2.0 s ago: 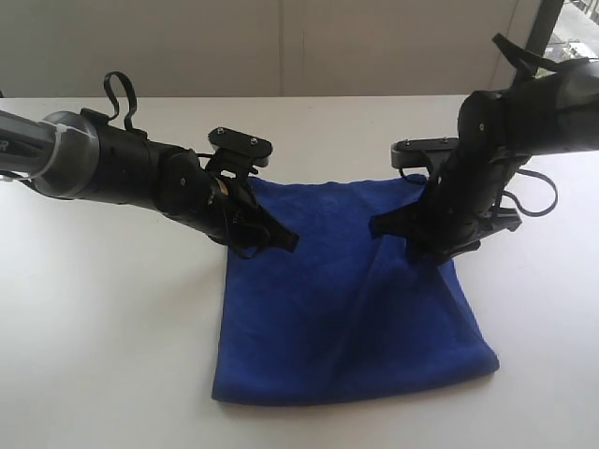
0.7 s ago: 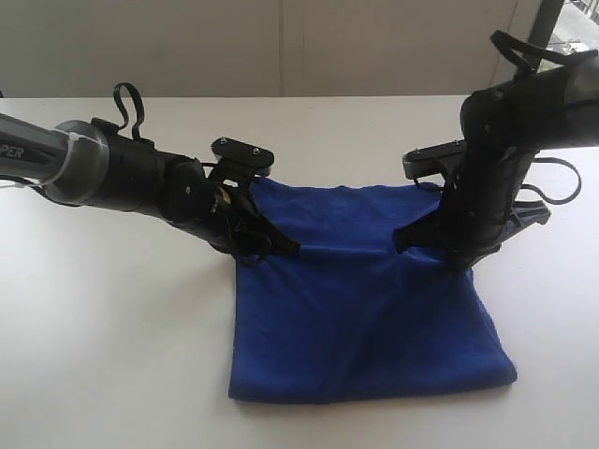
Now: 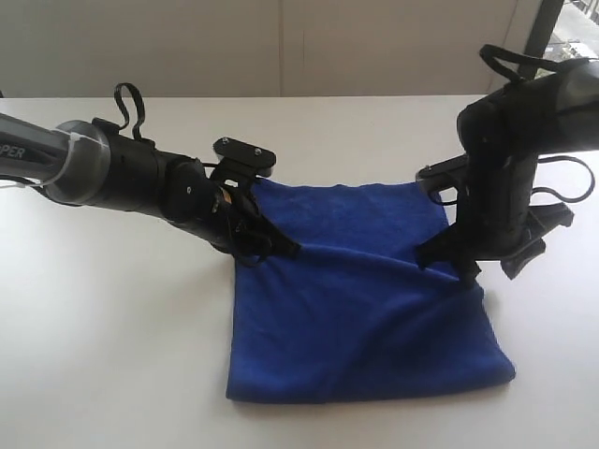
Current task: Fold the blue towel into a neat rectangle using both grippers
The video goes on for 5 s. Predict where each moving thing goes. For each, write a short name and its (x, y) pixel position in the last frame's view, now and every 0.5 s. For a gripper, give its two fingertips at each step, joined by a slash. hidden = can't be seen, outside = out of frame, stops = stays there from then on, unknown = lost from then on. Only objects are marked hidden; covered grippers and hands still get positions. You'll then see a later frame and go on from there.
blue towel: (358, 298) (346, 294) (338, 292) (336, 293) (336, 293) (336, 293) (334, 295) (329, 300) (327, 300) (318, 292) (316, 290)
robot's left gripper: (264, 243)/(267, 244) (252, 240)/(255, 241) (251, 241)/(254, 242) (249, 240)/(252, 241) (244, 240)/(247, 241) (256, 304)/(259, 306) (246, 338)/(249, 340) (246, 332)/(249, 334) (290, 266)/(292, 267) (275, 259)/(278, 261) (271, 257)/(274, 258)
robot's right gripper: (465, 285)/(509, 273) (435, 249)/(478, 243) (440, 267)/(471, 261) (451, 255)/(482, 247) (409, 223)/(410, 223) (396, 217)/(396, 217) (390, 227)/(390, 227) (394, 198)/(395, 198) (433, 306)/(434, 306) (444, 359)/(444, 359) (454, 372)/(454, 372)

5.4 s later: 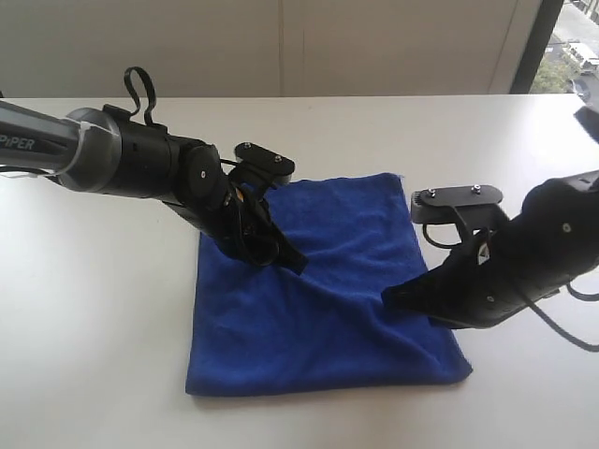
robot's left gripper: (271, 257)/(274, 258) (270, 258)/(273, 259) (266, 260)/(269, 261) (245, 265)/(248, 267) (253, 318)/(256, 320) (253, 318)/(256, 320) (211, 356)/(213, 359) (193, 407)/(193, 412) (195, 365)/(198, 425) (200, 337)/(203, 407) (202, 359)/(203, 428)
robot's right gripper: (434, 319)/(434, 319) (444, 355)/(444, 355) (438, 317)/(438, 317) (414, 277)/(414, 277) (414, 308)/(414, 308) (385, 309)/(385, 309) (431, 324)/(431, 324) (447, 405)/(450, 377) (446, 403)/(448, 352) (449, 393)/(450, 333) (451, 395)/(449, 334)

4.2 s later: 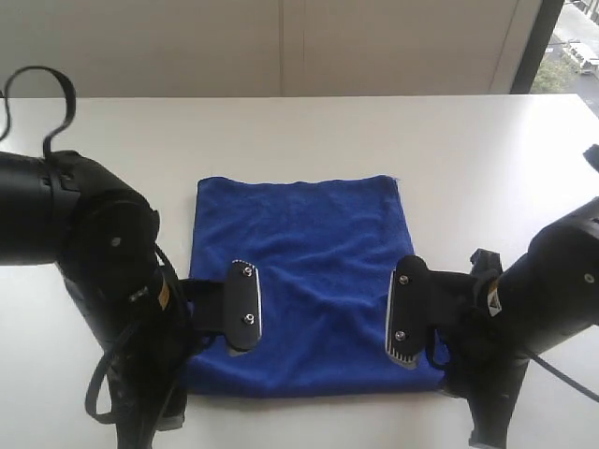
blue towel: (308, 293) (308, 293) (308, 293) (308, 294) (319, 299) (323, 295) (321, 266) (321, 255) (318, 251) (315, 248) (313, 247)
robot's left gripper: (174, 368)/(175, 431) (200, 352)/(202, 422) (202, 364)/(202, 432) (202, 364)/(202, 432) (202, 389)/(202, 397) (190, 364)/(191, 373) (212, 261)/(215, 268) (210, 199)/(215, 204) (233, 191)/(236, 196) (234, 208)/(237, 212) (238, 201)/(242, 205)
robot's right gripper: (446, 393)/(448, 342) (447, 387)/(447, 327) (449, 393)/(447, 333) (435, 404)/(436, 348) (436, 380)/(436, 377) (469, 362)/(469, 358) (461, 299)/(461, 295) (435, 255)/(436, 252) (420, 230)/(421, 227) (400, 243)/(401, 241) (400, 233)/(403, 225)

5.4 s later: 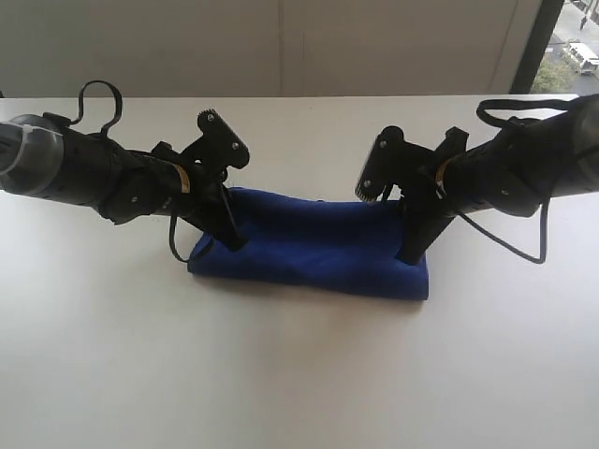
robot's left gripper: (234, 199)/(238, 203) (214, 178)/(251, 214) (204, 164)/(223, 178) (197, 198)/(200, 199) (215, 241)/(217, 242) (211, 260)/(214, 261) (215, 264)/(218, 265) (188, 210)/(191, 211) (114, 172)/(118, 172) outside outside
robot's right gripper: (397, 216)/(406, 196) (402, 213)/(421, 184) (446, 155)/(447, 155) (407, 234)/(408, 234) (392, 261)/(392, 261) (402, 261)/(402, 261) (404, 255)/(404, 255) (417, 174)/(417, 174) (492, 126)/(492, 126) outside outside

